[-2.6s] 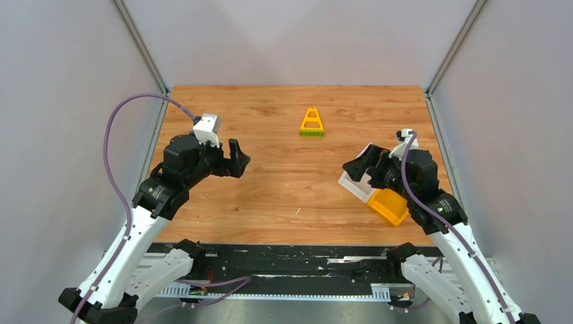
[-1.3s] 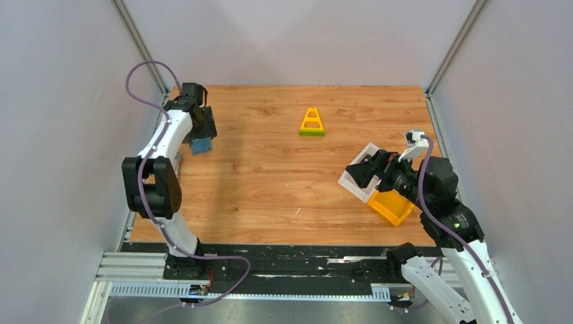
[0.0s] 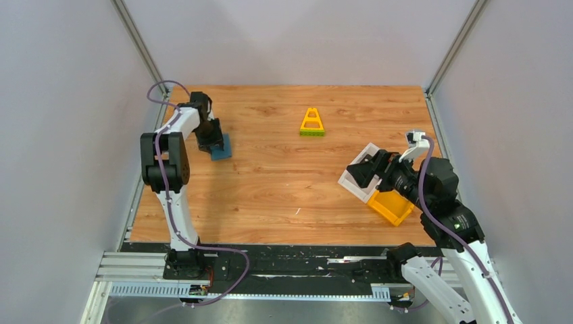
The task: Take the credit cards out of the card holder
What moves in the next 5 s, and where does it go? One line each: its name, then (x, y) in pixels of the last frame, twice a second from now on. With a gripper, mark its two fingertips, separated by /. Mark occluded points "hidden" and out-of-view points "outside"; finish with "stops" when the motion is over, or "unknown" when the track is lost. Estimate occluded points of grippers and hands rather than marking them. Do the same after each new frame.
blue card holder: (220, 147) (262, 174) hidden (267, 179) (267, 179) (265, 179) (264, 180) (275, 191) (286, 202) stops
robot's left gripper: (213, 153)/(224, 149) (250, 180)/(262, 180) (272, 199)/(284, 200) (248, 176)/(262, 175) (236, 175)/(251, 173) (235, 183)/(249, 180) (237, 187)/(251, 185) (261, 198)/(272, 197) (279, 200)/(290, 199) (280, 201)/(289, 200) (284, 201)/(285, 201)
robot's right gripper: (349, 167)/(370, 166) (348, 176)/(369, 176) (345, 182)/(364, 184) (326, 177)/(334, 179) (287, 166)/(297, 167) (271, 176)/(280, 176) (273, 179)/(273, 179) (290, 195)/(290, 195) (294, 202)/(294, 202) stops

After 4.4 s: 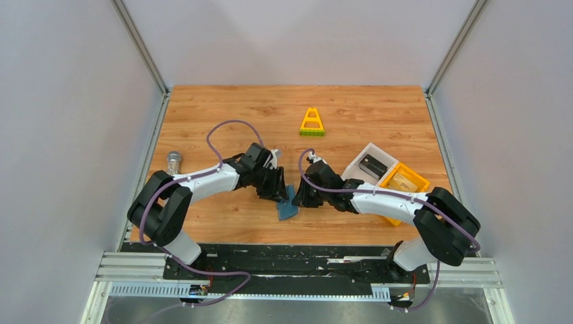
blue card holder: (286, 202) (287, 203) (288, 203) (291, 204) (293, 206) (294, 206) (296, 206) (296, 206) (299, 208) (295, 208) (289, 208)
robot's left gripper: (280, 201)/(289, 200) (284, 201)/(286, 201) (281, 204)/(281, 204) (279, 203)/(279, 203) (280, 201)/(280, 201) (281, 200)/(281, 200) (281, 199)/(281, 199) (277, 200)/(277, 200) stops
robot's right gripper: (293, 203)/(293, 203) (294, 203)/(294, 203) (295, 203)/(295, 203) (300, 203)/(304, 203) (293, 198)/(308, 198) (286, 203)/(306, 203) (288, 204)/(308, 204) (296, 199)/(312, 200) (316, 204)/(328, 206) (319, 200)/(330, 201) (294, 190)/(302, 191)

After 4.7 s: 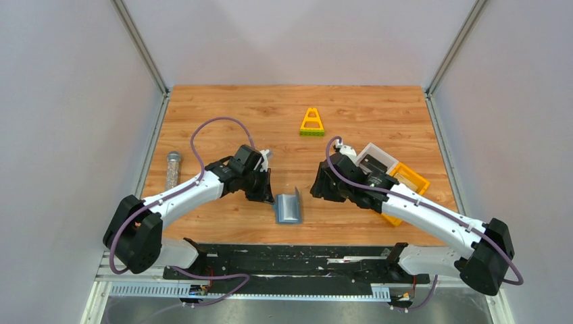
robot's right gripper: (313, 191)/(323, 193) (279, 197)/(287, 198) (281, 202)/(290, 203) (285, 204)/(294, 205) (291, 203)/(300, 204) (302, 203)/(311, 204) (313, 206)/(321, 207) (308, 193)/(317, 194) (283, 199)/(290, 199) (283, 203)/(294, 204) (285, 203)/(295, 204)

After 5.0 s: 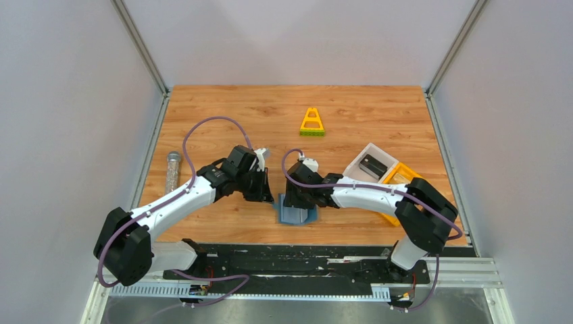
robot's left gripper: (273, 201)/(273, 201) (273, 201)/(273, 201) (272, 201)/(272, 201) (269, 202)/(269, 202) (265, 203)/(274, 203) (287, 207)/(291, 207) (277, 200)/(284, 200) (265, 207)/(274, 207) (259, 209)/(270, 209) (257, 212)/(268, 212) (257, 213)/(267, 213)
robot's right gripper: (286, 203)/(296, 204) (293, 203)/(303, 204) (300, 203)/(310, 204) (311, 210)/(321, 211) (310, 204)/(319, 205) (309, 204)/(318, 205) (301, 199)/(311, 200) (276, 197)/(286, 197) (280, 203)/(293, 203) (281, 207)/(296, 207) (283, 206)/(297, 206)

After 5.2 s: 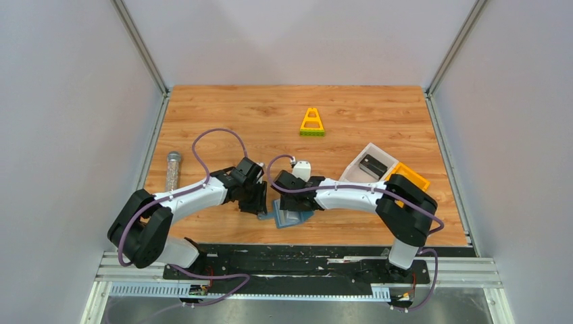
robot's left gripper: (258, 213)/(267, 213) (262, 209)/(271, 209) (261, 209)/(272, 209) (271, 213)/(272, 213) stops
robot's right gripper: (286, 205)/(297, 205) (291, 208)/(298, 209) (296, 208)/(302, 209) (294, 207)/(303, 208) (290, 205)/(306, 208) (289, 207)/(305, 209) (293, 207)/(308, 209) (290, 206)/(308, 208) (286, 209)/(304, 210) (289, 208)/(305, 209) (295, 208)/(312, 209)

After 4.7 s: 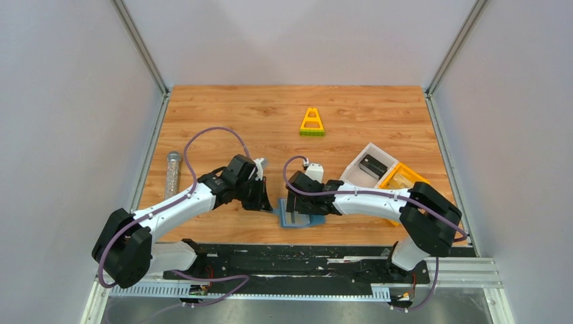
robot's right gripper: (290, 207)/(307, 209) (298, 208)/(314, 209) (312, 208)/(319, 209) (314, 212)/(323, 213) (308, 206)/(317, 206) (304, 199)/(311, 199) (290, 205)/(302, 205) (284, 209)/(298, 209) stops

